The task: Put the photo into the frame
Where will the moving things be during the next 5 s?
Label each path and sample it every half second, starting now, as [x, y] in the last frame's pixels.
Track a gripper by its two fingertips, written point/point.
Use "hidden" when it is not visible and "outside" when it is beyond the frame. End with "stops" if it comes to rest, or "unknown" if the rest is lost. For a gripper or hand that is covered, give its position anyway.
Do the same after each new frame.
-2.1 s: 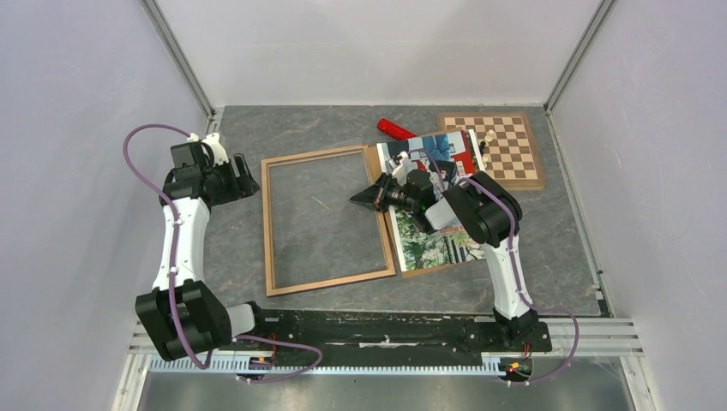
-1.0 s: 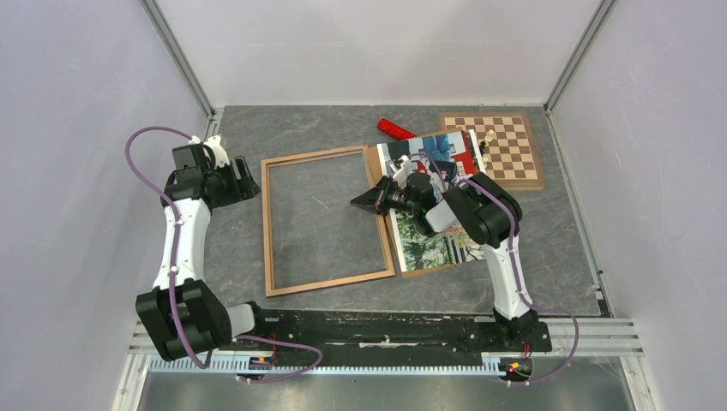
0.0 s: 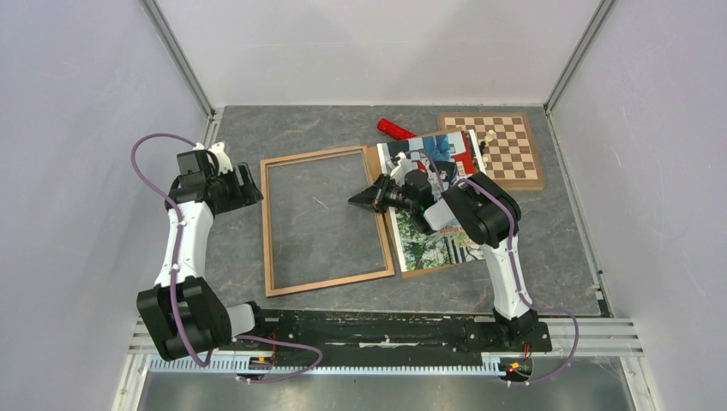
robot's left gripper: [238, 203]/[261, 196] [241, 208]/[264, 201] [252, 206]/[276, 201] [291, 199]/[313, 203] [308, 199]/[330, 204] [318, 199]/[339, 205] [322, 203]/[343, 211] stops

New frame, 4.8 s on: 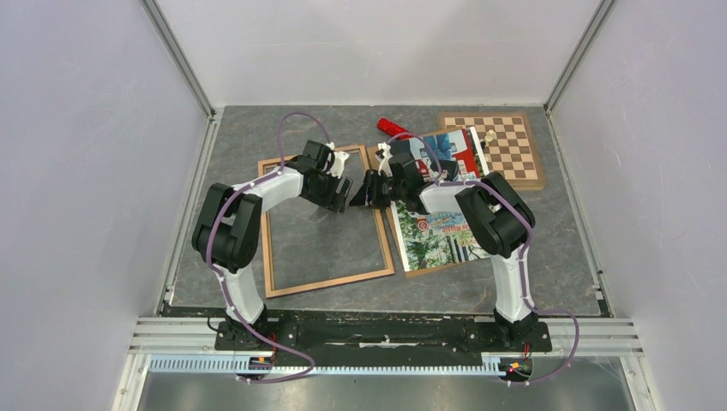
robot's left gripper: [323, 202]/[343, 211] [323, 202]/[343, 211] [323, 202]/[343, 211] [322, 202]/[343, 211] [323, 202]/[343, 211] [323, 202]/[343, 212] [322, 202]/[343, 212] [317, 196]/[340, 206] [283, 183]/[311, 192] [247, 203]/[276, 204] [255, 220]/[274, 219]
robot's right gripper: [351, 203]/[359, 204] [355, 203]/[363, 203] [357, 201]/[365, 201] [360, 199]/[369, 199] [362, 196]/[371, 196] [361, 191]/[370, 191] [362, 183]/[376, 180] [363, 178]/[383, 171] [367, 180]/[390, 167] [376, 197]/[399, 180] [378, 201]/[400, 184]

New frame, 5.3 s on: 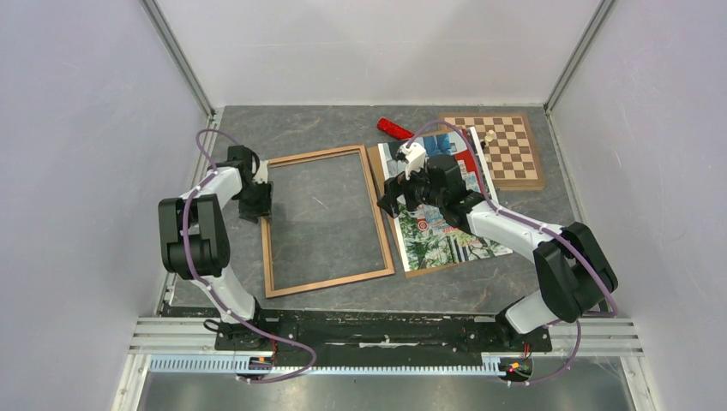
robot's left gripper: [258, 221]/[270, 221] [264, 221]/[268, 221] [264, 210]/[268, 210] [257, 205]/[274, 203] [248, 181]/[272, 178] [250, 180]/[275, 178] stops
robot's right gripper: [379, 202]/[401, 185] [381, 202]/[403, 185] [386, 198]/[410, 182] [424, 178]/[452, 165] [479, 184]/[510, 175] [479, 184]/[505, 176] [478, 189]/[497, 183] [483, 188]/[491, 185] [487, 180]/[493, 178] [483, 182]/[496, 178] [485, 184]/[489, 183]

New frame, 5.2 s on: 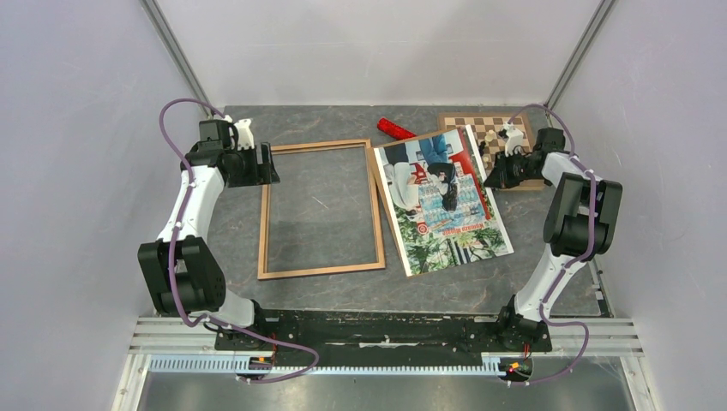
colorful photo with white back: [443, 200] [445, 193] [447, 180] [441, 172] [428, 171] [423, 177] [421, 179] [417, 181] stops
robot's left gripper: [254, 182]/[278, 180] [254, 182]/[278, 180] [258, 176]/[282, 174] [307, 152]/[331, 153] [346, 126]/[367, 120] [388, 133]/[405, 116] [399, 140]/[413, 121] [402, 139]/[413, 124] [404, 143]/[409, 136] [406, 143]/[407, 141] [405, 145]/[405, 145]
robot's right gripper: [485, 183]/[487, 183] [487, 175]/[488, 175] [491, 157]/[492, 156] [469, 139]/[469, 139] [439, 131]/[440, 130] [421, 136]/[422, 136] [417, 143]/[417, 142] [411, 148]/[412, 148] [409, 150]/[409, 150] [407, 153]/[408, 152] [400, 162]/[418, 146]

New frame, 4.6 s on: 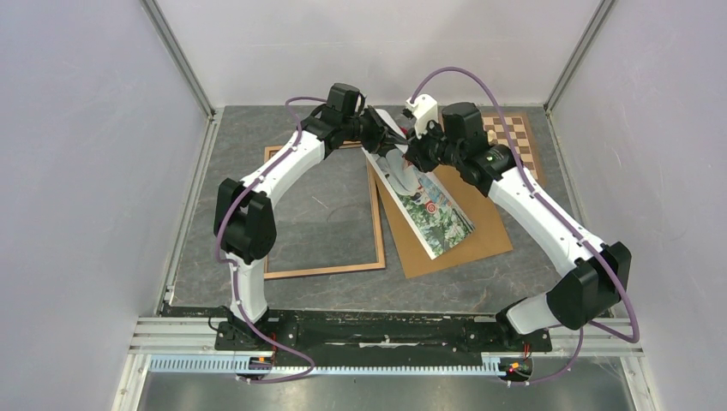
colorful photo with white back: [416, 183] [413, 180] [397, 162] [353, 159] [328, 200] [312, 221] [307, 225] [307, 225] [309, 226] [312, 227] [315, 222]
robot's left gripper: [406, 143]/[407, 142] [404, 146]/[404, 146] [383, 131]/[383, 131] [328, 134]/[328, 134] [289, 175]/[289, 175] [274, 193]/[275, 193] [266, 199]/[271, 197] [265, 206]/[272, 201] [266, 207]/[274, 201] [270, 209]/[275, 205] [274, 203]/[275, 202]
robot's right gripper: [406, 155]/[409, 152] [400, 162]/[421, 143] [422, 132]/[448, 115] [422, 134]/[447, 117] [419, 153]/[442, 138] [418, 167]/[440, 152] stops

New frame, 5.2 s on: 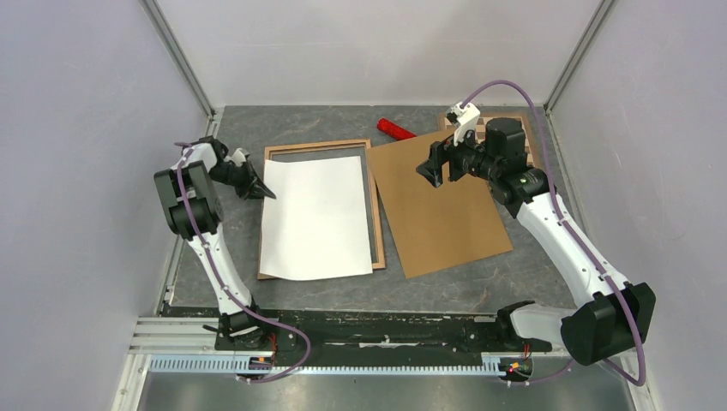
colorful photo with white back: [316, 217] [318, 206] stops
robot's left gripper: [275, 197]/[275, 197] [275, 183]/[275, 183] [283, 179]/[283, 179] [283, 180]/[283, 180] [283, 183]/[283, 183] [283, 183]/[283, 183] [282, 184]/[282, 184] [280, 185]/[282, 183] [274, 184]/[281, 178] [265, 178]/[273, 172] [264, 183]/[276, 176]

